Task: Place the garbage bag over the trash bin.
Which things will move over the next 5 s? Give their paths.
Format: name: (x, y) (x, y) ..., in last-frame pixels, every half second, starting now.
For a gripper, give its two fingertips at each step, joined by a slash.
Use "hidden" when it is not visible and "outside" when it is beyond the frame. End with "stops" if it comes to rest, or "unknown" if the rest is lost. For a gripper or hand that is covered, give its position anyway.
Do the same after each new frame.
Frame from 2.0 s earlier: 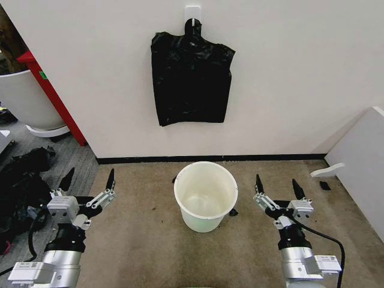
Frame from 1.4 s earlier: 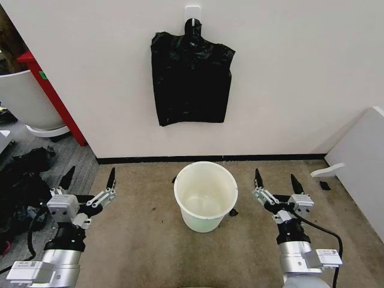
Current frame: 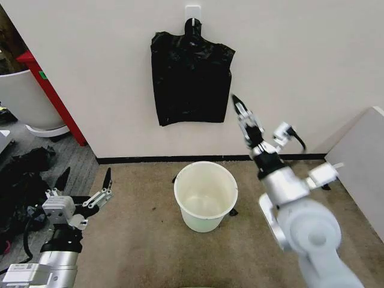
robot's right gripper: (243, 118)/(237, 101) (208, 70)/(210, 41) (196, 51)/(196, 20) (202, 48)/(199, 19) (197, 45)/(193, 14) (195, 42)/(190, 12) (190, 42)/(184, 13) (187, 36)/(183, 21) (188, 32)/(188, 32) (185, 39)/(185, 39) (183, 65)/(182, 64)

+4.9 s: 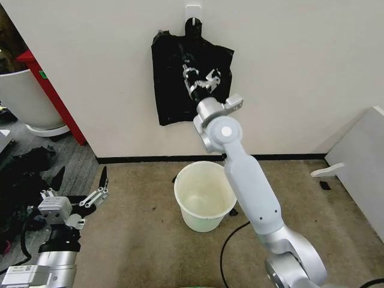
robot's right gripper: (182, 61)/(182, 61) (180, 72)/(179, 68) (195, 52)/(190, 31) (198, 43)/(198, 7) (196, 42)/(197, 18) (196, 42)/(197, 21) (198, 42)/(198, 25) (198, 35)/(198, 34) (196, 44)/(196, 44) (193, 73)/(193, 73) (191, 102)/(191, 102)

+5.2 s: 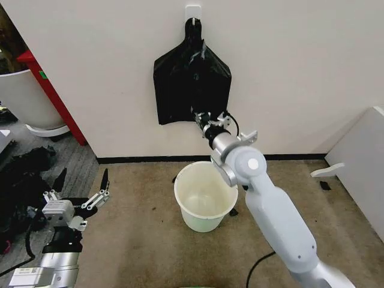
robot's left gripper: (66, 170)/(105, 171) (70, 169)/(108, 170) (80, 165)/(117, 168) (111, 127)/(140, 132) (146, 96)/(170, 98) (174, 84)/(199, 84) (173, 88)/(194, 88) (166, 94)/(191, 95) (162, 93)/(188, 94) (173, 89)/(199, 90) (178, 89)/(192, 89)
robot's right gripper: (193, 110)/(193, 110) (198, 134)/(198, 134) (195, 147)/(195, 147) (193, 146)/(193, 146) (190, 145)/(190, 145) (191, 145)/(191, 145) (188, 145)/(188, 145) stops

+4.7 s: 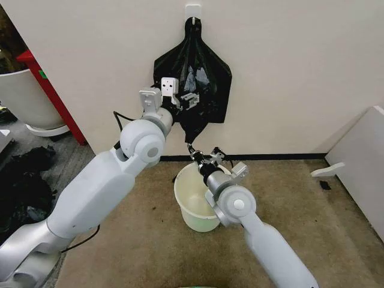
black garbage bag: (193, 86) (194, 86) (194, 86) (194, 86) (194, 86) (194, 86) (193, 86) (193, 86) (192, 85) (191, 87) (193, 105)
robot's left gripper: (174, 88)/(196, 89) (182, 89)/(190, 89) (189, 86)/(189, 86) (185, 81)/(185, 81) (184, 78)/(184, 78) (183, 81)/(183, 81) (183, 81)/(183, 81) (184, 80)/(184, 80) (178, 78)/(178, 78) (173, 75)/(173, 75) (169, 96)/(169, 96)
robot's right gripper: (188, 147)/(188, 147) (190, 148)/(189, 148) (195, 149)/(195, 149) (201, 149)/(198, 146) (218, 137)/(208, 128) (220, 96)/(206, 81) (209, 89)/(192, 82) (207, 85)/(198, 83) (200, 85)/(200, 85) (207, 86)/(206, 86) (218, 102)/(218, 102)

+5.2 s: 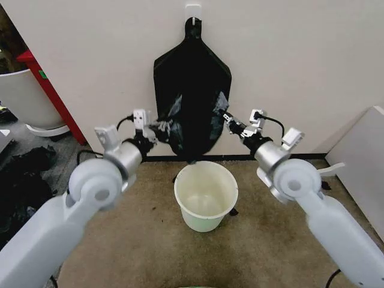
black garbage bag: (194, 117) (214, 137) (213, 142) (211, 146) (213, 151) (223, 158) (224, 161) (217, 165) (211, 169) (209, 172) (207, 176)
robot's left gripper: (173, 115)/(173, 115) (195, 131)/(195, 131) (188, 145)/(189, 145) (188, 142)/(188, 142) (200, 133)/(200, 133) (216, 140)/(216, 140) (218, 143)/(218, 143) (195, 155)/(195, 155) (191, 158)/(191, 157) (190, 167)/(190, 167) (184, 169)/(184, 169)
robot's right gripper: (222, 109)/(221, 109) (229, 118)/(229, 118) (237, 136)/(237, 136) (237, 139)/(237, 139) (240, 144)/(240, 144) (241, 148)/(241, 148) (245, 154)/(245, 154) (238, 162)/(238, 162) (236, 158)/(236, 158) (233, 162)/(233, 162) (229, 172)/(229, 172)

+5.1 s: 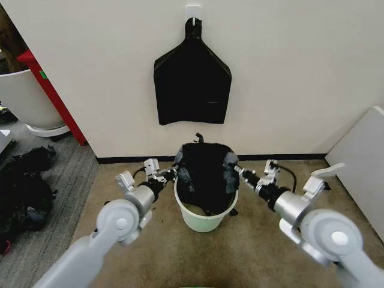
black garbage bag: (206, 176) (208, 179) (205, 188) (203, 194) (204, 176) (208, 181) (209, 185) (213, 195) (208, 206) stops
robot's left gripper: (181, 165)/(181, 165) (181, 171)/(181, 171) (165, 181)/(165, 181) (167, 188)/(167, 188) (166, 159)/(166, 159) (182, 174)/(182, 174) (180, 183)/(180, 182) (179, 198)/(179, 198) (166, 208)/(166, 207) (163, 206)/(163, 206) (161, 202)/(161, 202)
robot's right gripper: (230, 167)/(230, 167) (233, 159)/(233, 159) (243, 162)/(243, 162) (236, 174)/(236, 174) (233, 160)/(233, 159) (237, 163)/(237, 163) (233, 173)/(233, 173) (246, 172)/(245, 172) (249, 194)/(249, 194) (253, 201)/(253, 200) (257, 202)/(257, 202)

